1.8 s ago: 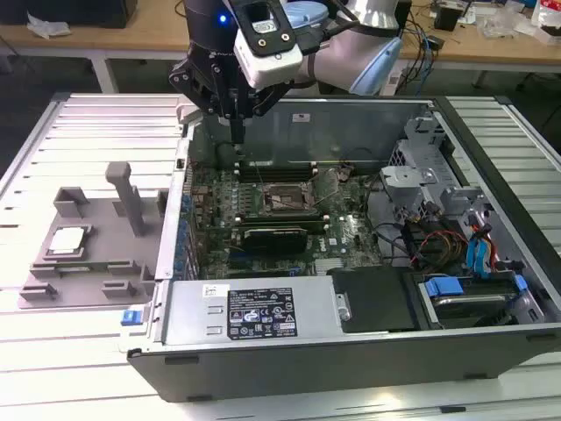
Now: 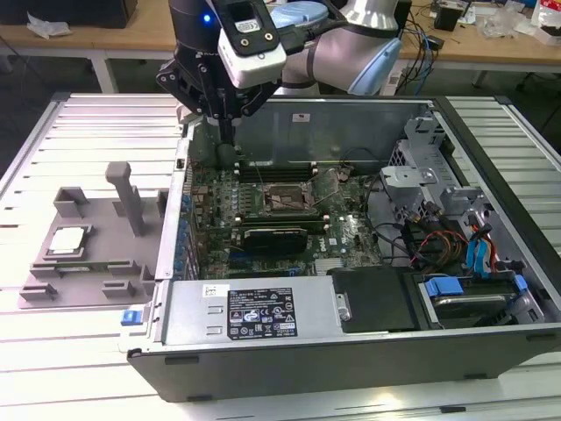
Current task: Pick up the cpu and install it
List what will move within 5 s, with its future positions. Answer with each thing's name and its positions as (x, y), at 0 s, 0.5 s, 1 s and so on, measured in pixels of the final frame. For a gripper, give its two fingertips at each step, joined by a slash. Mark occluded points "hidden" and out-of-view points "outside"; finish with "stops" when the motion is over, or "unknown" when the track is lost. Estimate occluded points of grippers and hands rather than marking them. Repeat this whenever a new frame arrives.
gripper: (228, 144)/(227, 144) (220, 144)/(220, 144) (217, 144)/(216, 144) (216, 144)/(215, 144) (215, 144)/(214, 144) (214, 144)/(213, 144) (212, 144)/(211, 144) (209, 145)/(208, 145) (206, 145)/(206, 145) (204, 145)/(204, 145) (199, 145)/(198, 145)

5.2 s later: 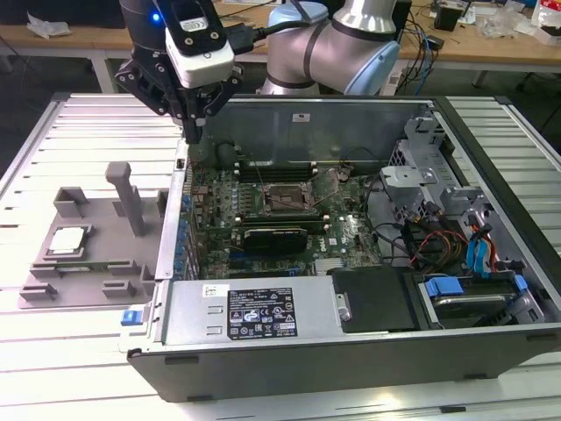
gripper: (197, 145)/(196, 145) (192, 145)/(192, 145) (190, 145)/(189, 145) (187, 145)/(187, 145) (184, 145)/(183, 145) (181, 145)/(181, 145) (178, 145)/(178, 145) (172, 145)/(171, 145) (167, 145)/(166, 145) (159, 145)/(158, 145) (148, 146)/(148, 146)

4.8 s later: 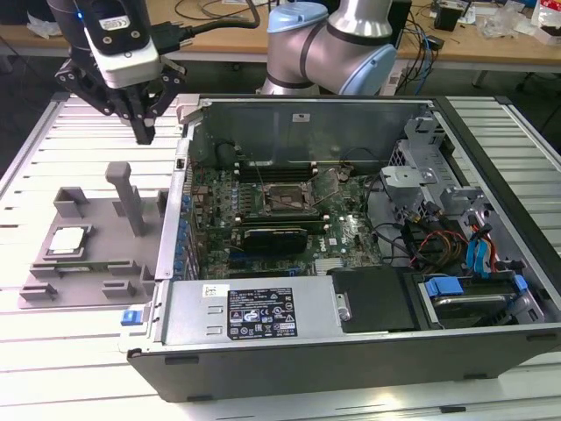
gripper: (150, 146)/(150, 146) (143, 146)/(142, 146) (133, 146)/(133, 146) (124, 146)/(123, 146) (117, 146)/(117, 146) (111, 146)/(110, 146) (104, 146)/(104, 146) (99, 146)/(98, 146) (93, 147)/(92, 147) (86, 147)/(86, 147) (81, 148)/(81, 148)

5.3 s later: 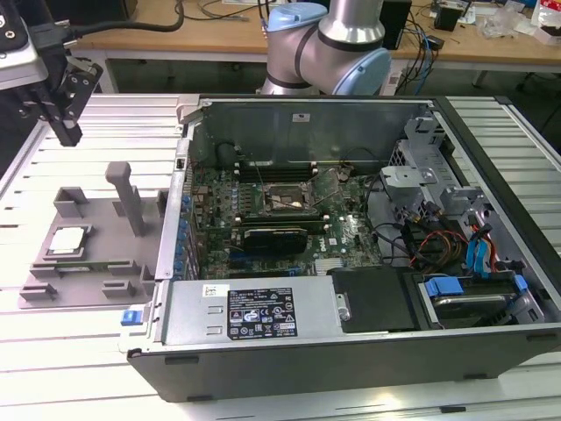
gripper: (79, 148)/(78, 148) (74, 152)/(73, 152) (69, 155)/(69, 155) (66, 155)/(65, 155) (63, 156)/(62, 156) (59, 156)/(58, 156) (56, 158)/(56, 158) (51, 159)/(50, 159) (45, 160)/(45, 160) (38, 162)/(37, 162) (36, 165)/(36, 165)

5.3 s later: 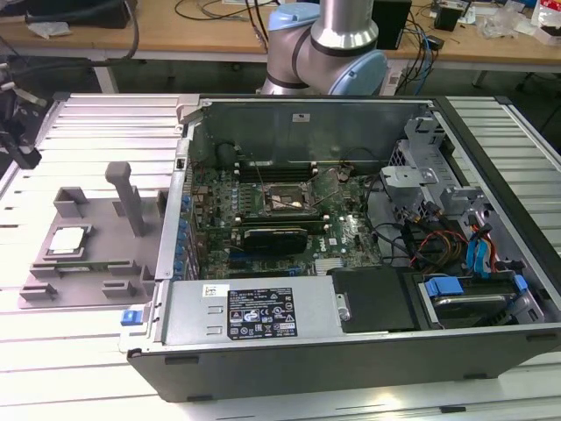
gripper: (40, 171)/(40, 171) (47, 180)/(47, 180) (53, 186)/(52, 186) (56, 189)/(56, 189) (56, 189)/(56, 189) (56, 189)/(56, 189) (57, 191)/(56, 191) (56, 193)/(56, 193) (56, 195)/(56, 195) stops

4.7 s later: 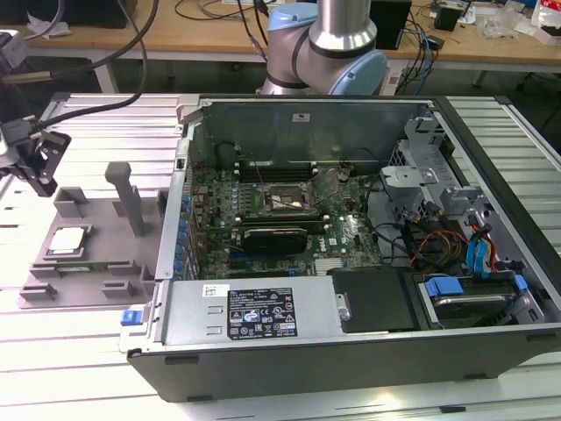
gripper: (56, 197)/(55, 197) (54, 200)/(53, 200) (52, 204)/(52, 204) (51, 207)/(51, 207) (51, 208)/(50, 208) (51, 208)/(51, 208) (51, 209)/(51, 209) (51, 211)/(50, 211) (52, 214)/(51, 214) (54, 217)/(54, 217) (56, 222)/(56, 222)

